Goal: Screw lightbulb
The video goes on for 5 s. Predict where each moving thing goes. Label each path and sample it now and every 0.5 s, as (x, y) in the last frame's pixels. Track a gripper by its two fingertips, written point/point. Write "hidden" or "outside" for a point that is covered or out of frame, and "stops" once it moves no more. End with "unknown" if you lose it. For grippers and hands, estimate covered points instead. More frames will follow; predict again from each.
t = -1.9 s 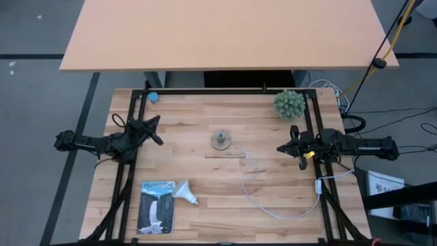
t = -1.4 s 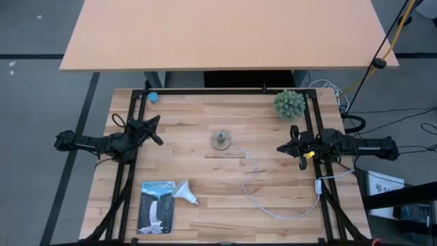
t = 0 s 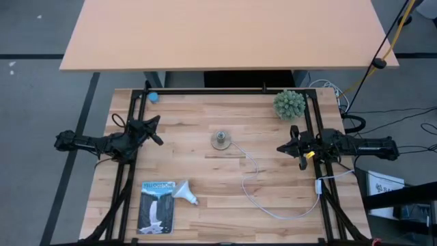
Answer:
white light bulb: (185, 192) (185, 192) (185, 192) (185, 192) (185, 192) (185, 192) (186, 191) (190, 187) (208, 193) (213, 216) (202, 233)
robot's left gripper: (160, 116)/(160, 116) (166, 122)/(166, 122) (169, 126)/(169, 126) (169, 126)/(169, 126) (181, 136)/(181, 136) (190, 175)/(190, 175) (176, 207)/(176, 207) (182, 185)/(182, 185) (194, 189)/(194, 189) (199, 203)/(201, 210) (189, 224)/(191, 233)

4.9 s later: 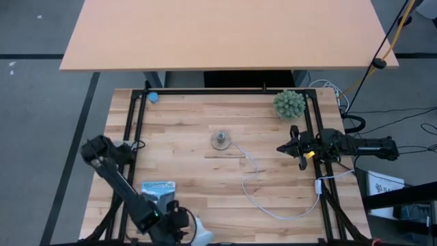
white light bulb: (201, 233) (218, 229) (241, 222) (248, 218) (246, 219) (238, 221) (233, 221) (229, 220) (227, 219) (223, 214) (216, 203)
robot's left gripper: (188, 223)/(189, 232) (212, 206)/(216, 212) (213, 208)/(217, 215) (216, 200)/(220, 207) (222, 190)/(225, 198) (221, 190)/(224, 197) (204, 177)/(209, 183) (188, 176)/(194, 182) (187, 190)/(191, 196) stops
robot's right gripper: (277, 149)/(277, 149) (277, 149)/(277, 149) (277, 149)/(277, 149) (277, 149)/(277, 149) (277, 148)/(277, 148) (277, 148)/(277, 148) (281, 142)/(281, 142) (267, 165)/(267, 165) (248, 202)/(248, 202) (228, 219)/(228, 219) (224, 199)/(224, 199)

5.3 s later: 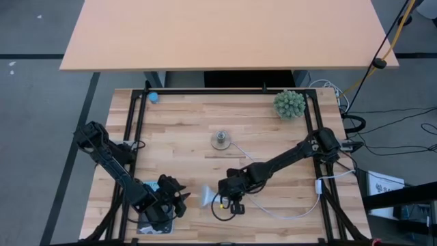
white light bulb: (212, 197) (218, 185) (220, 182) (220, 185) (218, 185) (210, 184) (201, 183) (193, 186) (189, 186) (191, 183) (193, 180)
robot's left gripper: (186, 187)/(191, 193) (188, 193)/(192, 199) (203, 190)/(207, 195) (207, 181)/(212, 186) (208, 192)/(212, 198) (211, 198)/(214, 203) (214, 204)/(217, 209) (217, 195)/(221, 202) (220, 208)/(222, 219) (190, 212)/(199, 220) (174, 181)/(185, 189)
robot's right gripper: (228, 196)/(228, 196) (227, 178)/(227, 178) (229, 182)/(229, 182) (219, 199)/(219, 199) (235, 191)/(235, 191) (228, 196)/(228, 196) stops

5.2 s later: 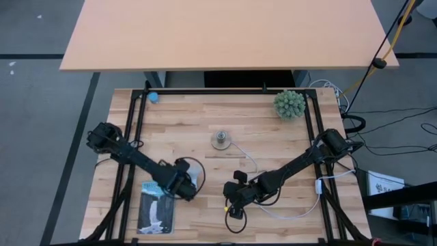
white light bulb: (193, 179) (200, 179) (206, 181) (210, 184) (211, 184) (214, 181) (218, 172) (222, 161) (226, 151) (233, 140) (225, 120)
robot's left gripper: (173, 170)/(184, 178) (179, 165)/(190, 173) (197, 187)/(205, 197) (200, 181)/(209, 190) (206, 185)/(212, 197) (208, 181)/(213, 189) (208, 183)/(212, 190) (211, 171)/(215, 178) (230, 146)/(233, 153) (238, 130)/(239, 138) (228, 122)/(229, 129)
robot's right gripper: (226, 197)/(226, 197) (223, 192)/(223, 192) (219, 196)/(219, 196) (219, 197)/(219, 197) (218, 197)/(218, 197) (218, 197)/(218, 197) (228, 196)/(228, 196) (244, 192)/(244, 192) (241, 170)/(241, 170) (240, 165)/(240, 165) (240, 155)/(240, 155)

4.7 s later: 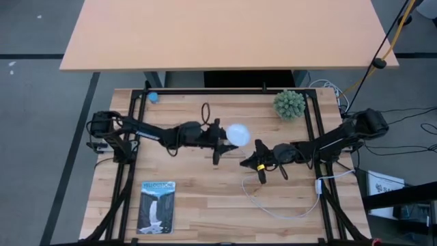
white light bulb: (236, 136) (224, 121) (224, 123) (223, 125) (222, 127) (222, 128) stops
robot's left gripper: (237, 137)/(238, 144) (225, 122)/(226, 129) (226, 125)/(228, 132) (226, 127)/(227, 134) (225, 129)/(227, 135) stops
robot's right gripper: (240, 164)/(240, 164) (238, 147)/(238, 146) (232, 133)/(233, 131) (230, 130)/(231, 128) (230, 134)/(230, 132) stops

